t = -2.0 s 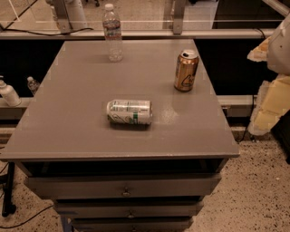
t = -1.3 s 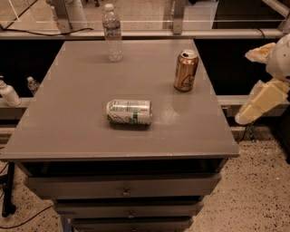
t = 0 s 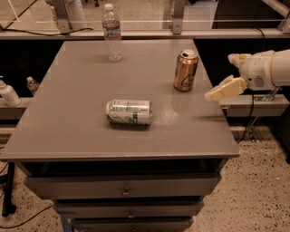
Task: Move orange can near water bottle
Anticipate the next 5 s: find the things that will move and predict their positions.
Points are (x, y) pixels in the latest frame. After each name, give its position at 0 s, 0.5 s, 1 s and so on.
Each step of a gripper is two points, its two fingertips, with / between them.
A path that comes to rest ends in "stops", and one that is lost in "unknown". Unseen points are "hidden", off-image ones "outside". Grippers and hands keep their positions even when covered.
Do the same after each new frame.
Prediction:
orange can: (186, 71) (186, 71) (186, 71) (185, 70) (185, 69) (184, 67) (182, 65) (178, 63) (173, 54) (166, 42) (156, 37)
robot gripper: (206, 97)/(229, 58) (194, 92)/(218, 60) (182, 88)/(207, 62) (178, 82)/(196, 61) (174, 77)/(186, 61) (171, 71)/(179, 59) (170, 70)/(178, 58) (166, 67)/(174, 55) (161, 58)/(169, 47) (155, 47)/(162, 36) (145, 40)/(152, 31)

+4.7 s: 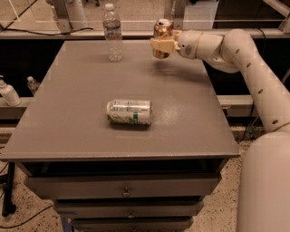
orange can: (163, 39) (152, 39) (142, 44) (138, 47) (138, 44) (137, 43) (135, 43) (134, 43) (134, 43) (135, 47) (136, 48)
robot gripper: (151, 43)/(159, 33) (141, 42)/(149, 33) (131, 48)/(138, 39) (127, 50)/(134, 41) (127, 48)/(134, 39) (126, 47)/(133, 37) (125, 47)/(131, 37) (124, 46)/(130, 36) (123, 47)/(130, 37) (121, 53)/(139, 35) (128, 53)/(150, 33)

